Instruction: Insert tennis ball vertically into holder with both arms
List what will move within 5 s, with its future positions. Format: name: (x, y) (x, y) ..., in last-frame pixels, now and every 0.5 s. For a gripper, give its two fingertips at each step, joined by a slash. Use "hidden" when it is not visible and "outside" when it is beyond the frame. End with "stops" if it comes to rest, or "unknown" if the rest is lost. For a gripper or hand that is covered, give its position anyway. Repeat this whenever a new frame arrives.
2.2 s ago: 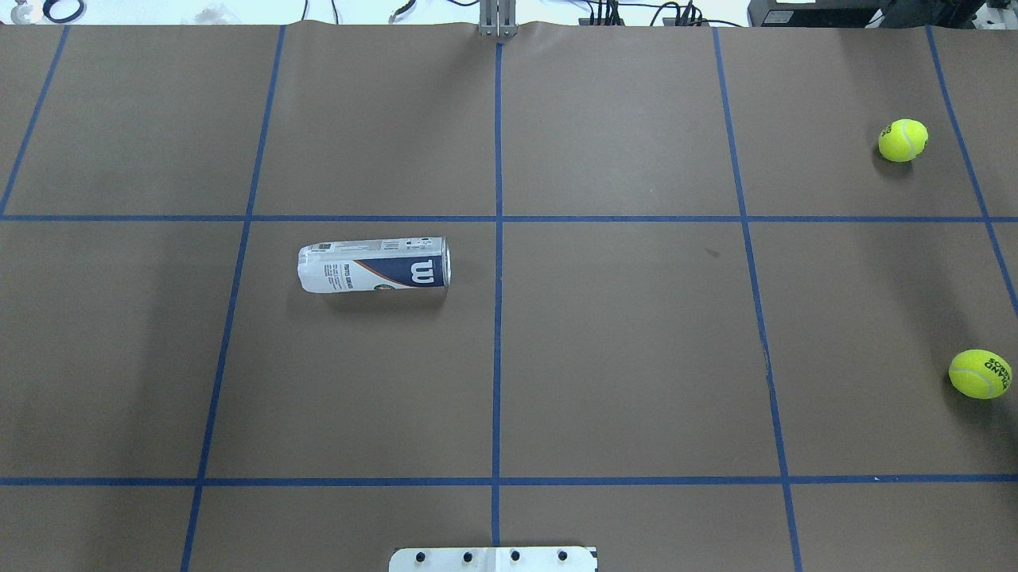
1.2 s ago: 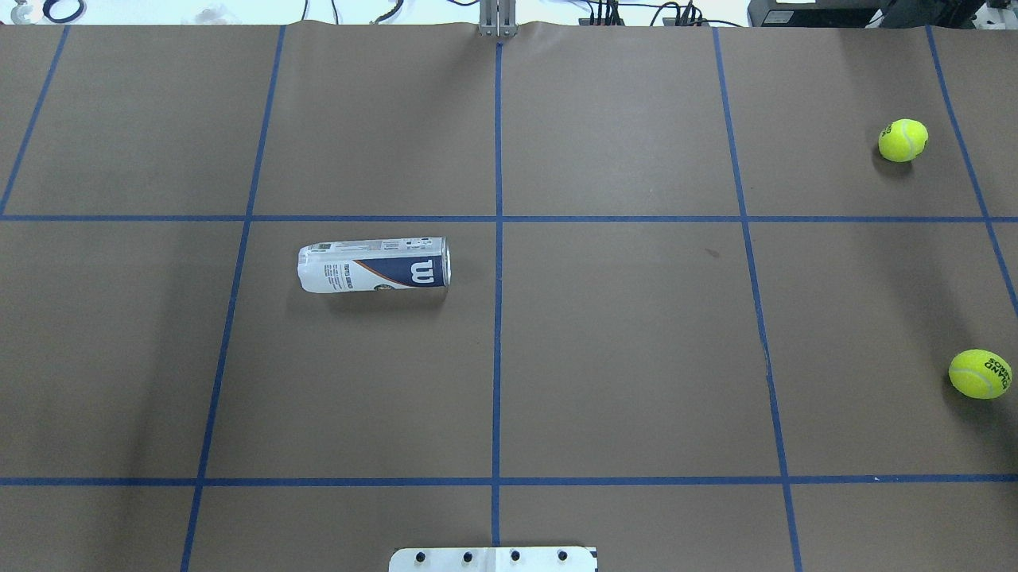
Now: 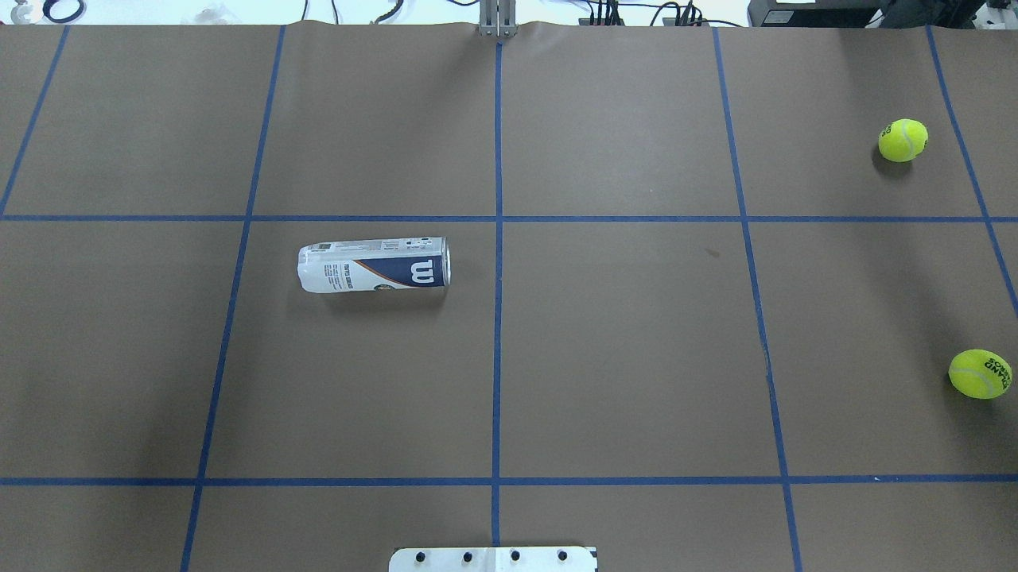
robot's left gripper: outside outside outside outside (42, 13)/(80, 68) (201, 63)/(224, 121) (329, 161)/(343, 221) (376, 217)/(383, 278) (395, 216)/(401, 275) (397, 214)/(400, 272) (413, 217)/(414, 274)

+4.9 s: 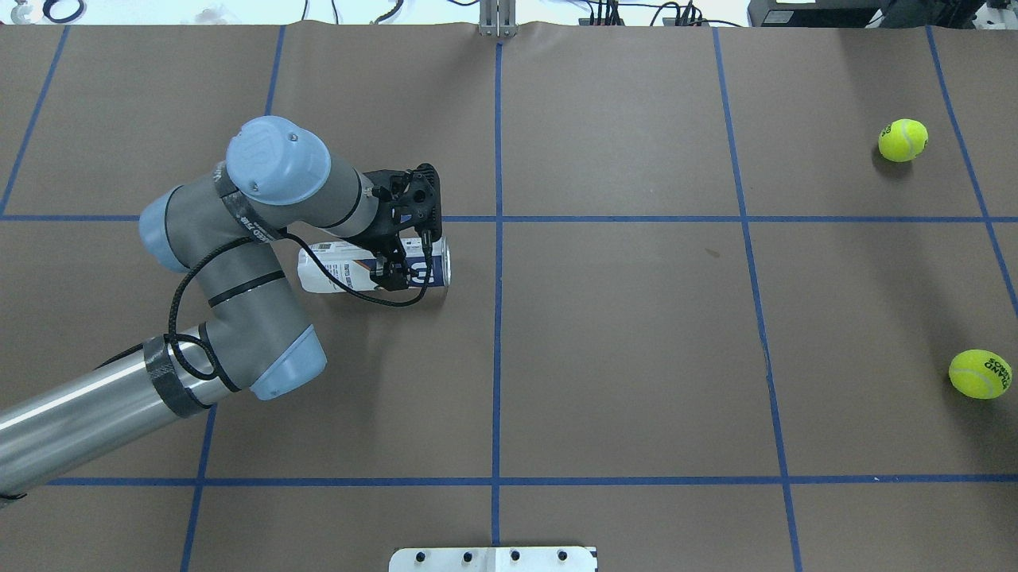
clear Wilson tennis ball can: (374, 264) (374, 264) (374, 264) (374, 264) (375, 264) (377, 264) (377, 265) (383, 263) (404, 259) (460, 246) (506, 212)
robot's left gripper: (410, 217)/(411, 274) (423, 224)/(424, 280) (426, 231)/(427, 285) (432, 236)/(434, 289) (433, 240)/(436, 292) (440, 241)/(444, 293) (437, 244)/(442, 295) (438, 247)/(442, 290) (464, 232)/(469, 277) (520, 197)/(536, 248) (562, 144)/(588, 197)

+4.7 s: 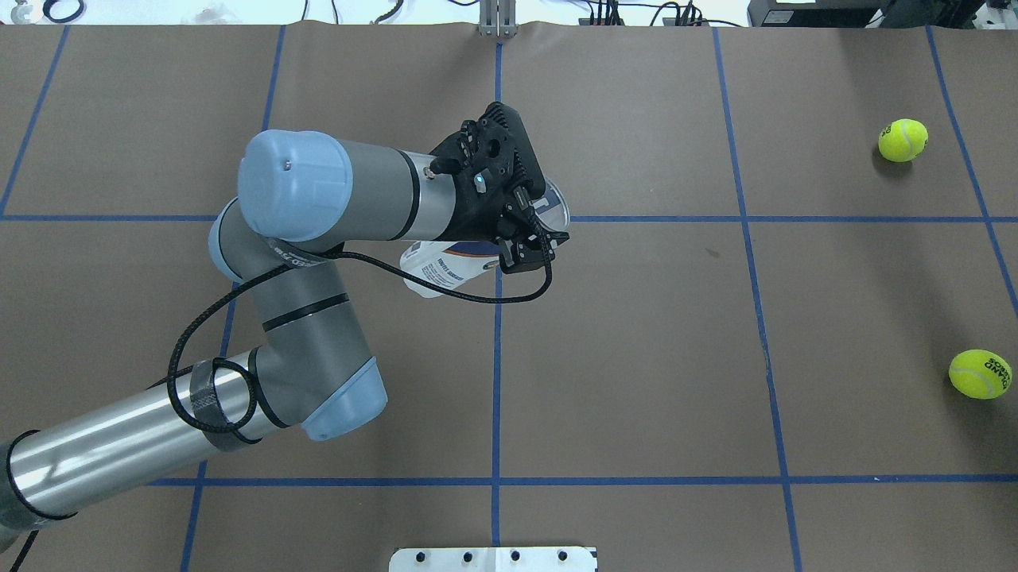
clear Wilson tennis ball can: (482, 240) (518, 198) (525, 165) (520, 189) (518, 222) (510, 222) (499, 222) (500, 232) (507, 240) stops
robot's left gripper: (539, 184)/(559, 235) (565, 130)/(593, 183) (542, 87)/(578, 131) (523, 118)/(557, 156) (529, 170)/(561, 206) (509, 158)/(542, 194) (501, 164)/(533, 201) (505, 175)/(537, 212) (514, 183)/(546, 221) (509, 183)/(543, 223) (500, 181)/(540, 229)

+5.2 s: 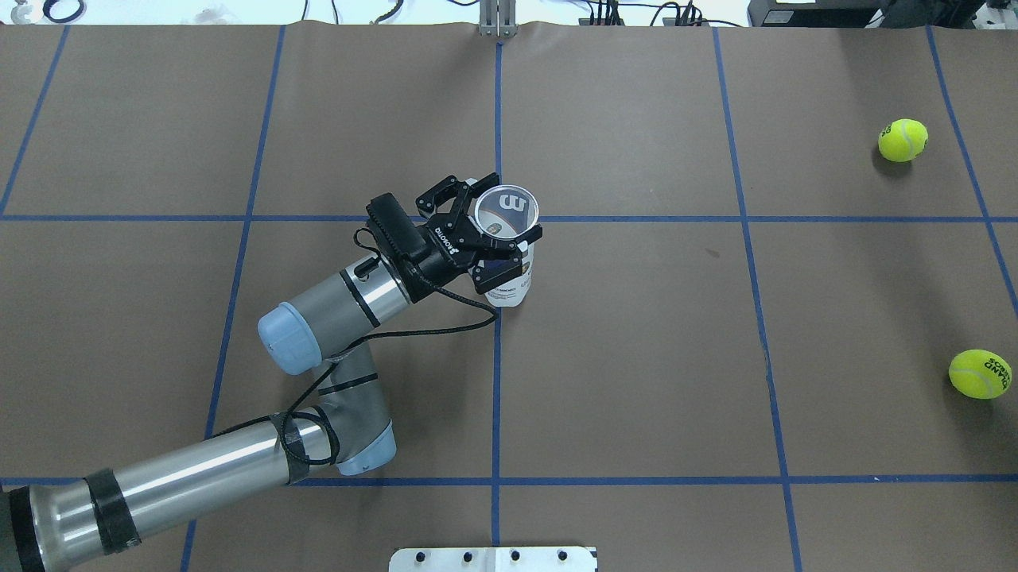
robot's left gripper: (499, 180)/(539, 227) (486, 185)/(525, 232) (483, 194)/(520, 238) (486, 196)/(522, 239) stops
robot's right gripper: outside outside outside outside outside outside outside outside (991, 341)/outside (959, 359)/outside (955, 371)/(1016, 366)

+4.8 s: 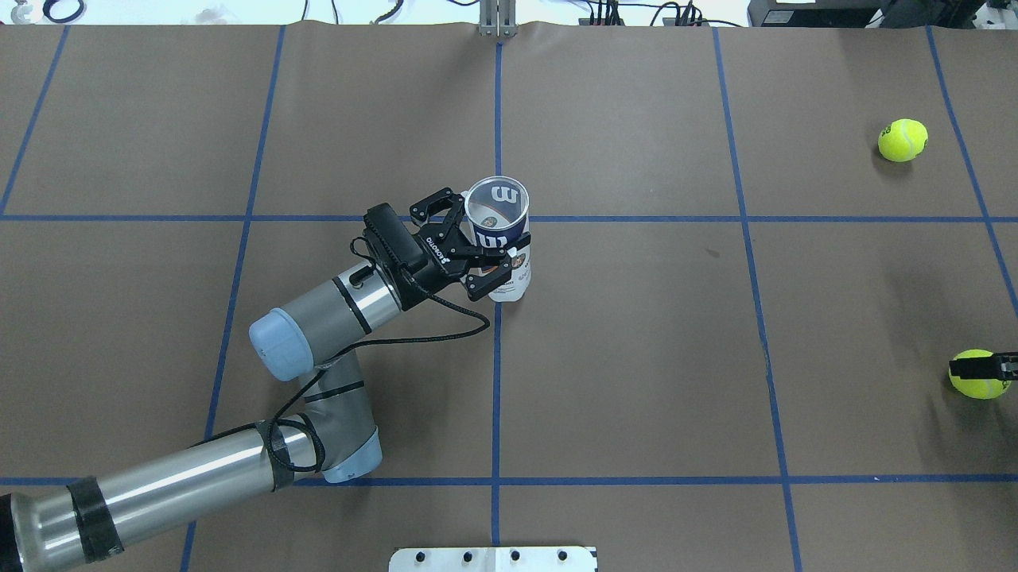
yellow tennis ball: (980, 373) (980, 373) (977, 369) (937, 319) (888, 256) (772, 197) (630, 167) (543, 164) (502, 171) (504, 184) (504, 264)
robot's right gripper: (956, 367)/(1016, 364) (956, 373)/(1016, 368) (958, 370)/(1001, 367) (933, 346)/(974, 343) (873, 257)/(915, 262) (751, 177)/(800, 194) (599, 159)/(652, 182) (500, 145)/(553, 170) (477, 157)/(529, 180) (476, 162)/(533, 187) (468, 156)/(541, 188)

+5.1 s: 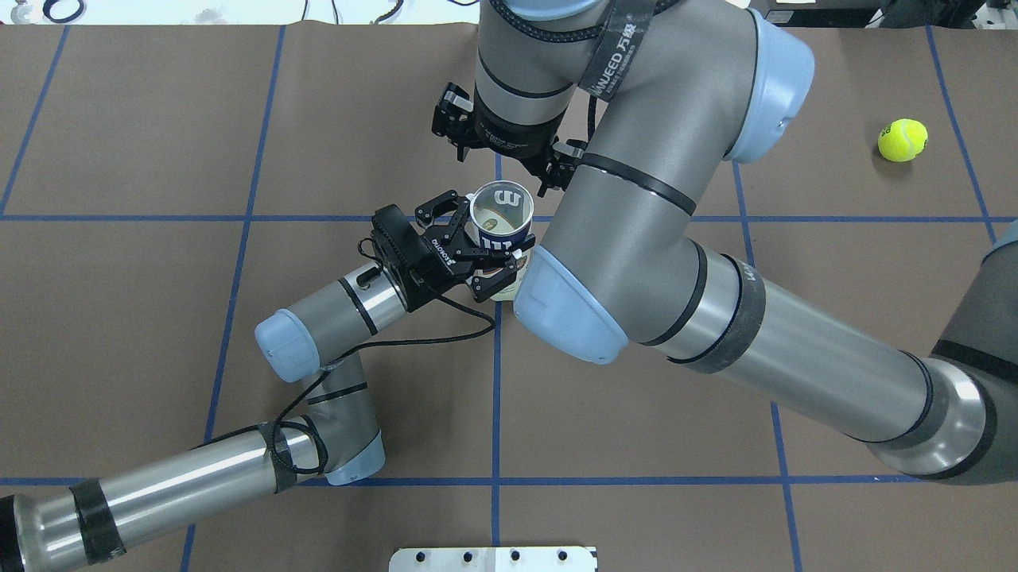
yellow tennis ball: (902, 140) (902, 140) (902, 140) (902, 140) (902, 140) (902, 140) (902, 140) (901, 140) (900, 139) (897, 138) (880, 103)
robot's right gripper: (468, 156)/(541, 187) (526, 151)/(601, 175) (684, 109)/(759, 114) (808, 77)/(873, 71) (869, 102)/(923, 92) (897, 138)/(948, 126) (900, 144)/(951, 131) (893, 142)/(943, 131) (881, 148)/(930, 139) (880, 152)/(915, 145) (852, 111)/(888, 108)

